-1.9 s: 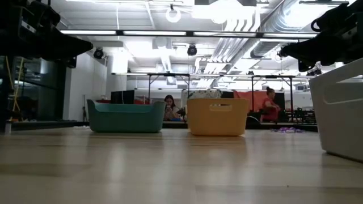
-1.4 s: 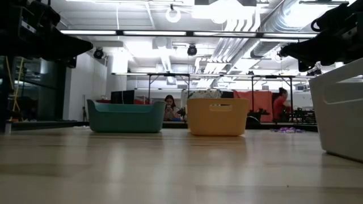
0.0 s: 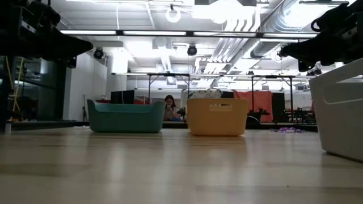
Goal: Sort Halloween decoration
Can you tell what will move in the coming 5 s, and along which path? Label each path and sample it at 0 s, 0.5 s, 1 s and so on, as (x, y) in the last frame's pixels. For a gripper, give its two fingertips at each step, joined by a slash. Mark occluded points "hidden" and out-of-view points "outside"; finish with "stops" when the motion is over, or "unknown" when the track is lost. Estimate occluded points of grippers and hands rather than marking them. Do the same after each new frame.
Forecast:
robot's right gripper: (284, 51)/(284, 51) (284, 51)/(284, 51) (284, 51)/(284, 51) (284, 51)/(284, 51) (284, 51)/(284, 51) (284, 51)/(284, 51) (284, 51)/(284, 51) (284, 51)/(284, 51) (284, 51)/(284, 51) outside (260, 53)/(260, 53)

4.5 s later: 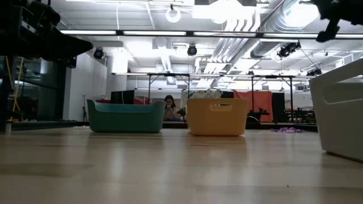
small dark decoration: (290, 131) (290, 131) (290, 131) (290, 131) (289, 130) (283, 127) (275, 120) (236, 73) (221, 22) (213, 35) (210, 64)
robot's right gripper: outside (258, 58)/(258, 58) (270, 111)/(277, 114) (286, 126)/(294, 128) (288, 132)/(295, 135) (291, 134)/(291, 134) (273, 121)/(273, 121) (225, 63)/(225, 63) (219, 21)/(219, 21) (213, 19)/(213, 19) (210, 70)/(210, 70)

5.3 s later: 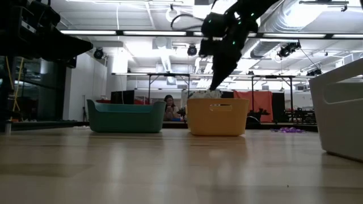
robot's left gripper: (93, 47)/(93, 47) (93, 47)/(93, 47) (93, 47)/(93, 47) (93, 47)/(93, 47) (93, 47)/(93, 47) (93, 47)/(93, 47) (93, 47)/(93, 47) (93, 37)/(93, 37) outside (110, 12)/(111, 11) (73, 73)/(81, 72)
robot's right gripper: (213, 91)/(213, 91) (212, 105)/(212, 105) (201, 112)/(201, 112) (198, 119)/(198, 119) (196, 124)/(196, 124) (199, 107)/(198, 106) (230, 67)/(229, 70) (268, 72)/(269, 76) (258, 61)/(262, 66) (254, 57)/(257, 62) (253, 57)/(256, 61)

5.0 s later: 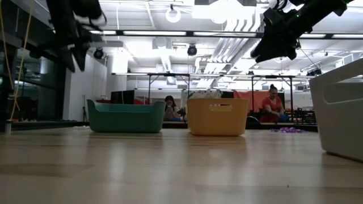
small white decoration: (71, 128) (71, 128) (71, 128) (71, 128) (71, 128) (71, 128) (79, 114) (112, 56) hidden hidden hidden
robot's left gripper: (73, 73)/(81, 72) (74, 94)/(82, 94) (70, 119)/(80, 118) (67, 128)/(77, 127) (64, 132)/(71, 132) (66, 130)/(67, 130) (78, 115)/(78, 115) (114, 57)/(114, 57) outside outside outside
robot's right gripper: (253, 57)/(256, 61) (253, 57)/(256, 61) (253, 56)/(256, 62) (253, 57)/(256, 62) (253, 57)/(257, 62) (253, 57)/(257, 62) (253, 57)/(257, 62) (245, 45)/(249, 51) outside/(235, 3) outside outside

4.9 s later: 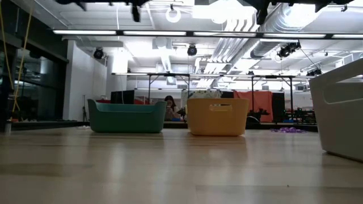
small white decoration: hidden hidden hidden (243, 132) (243, 132) (243, 132) (243, 132) (243, 132) (243, 132) (243, 132) (257, 123)
robot's left gripper: outside (215, 59)/(215, 59) (218, 109)/(218, 109) (214, 112)/(216, 111) (191, 55)/(195, 49) (150, 19)/(152, 10) (145, 19)/(147, 9) stops
robot's right gripper: outside outside outside outside outside/(235, 1) (243, 60)/(246, 64) (251, 110)/(252, 112) (241, 127)/(242, 127) (239, 136)/(239, 135) (242, 137)/(242, 137) (259, 125)/(259, 125)

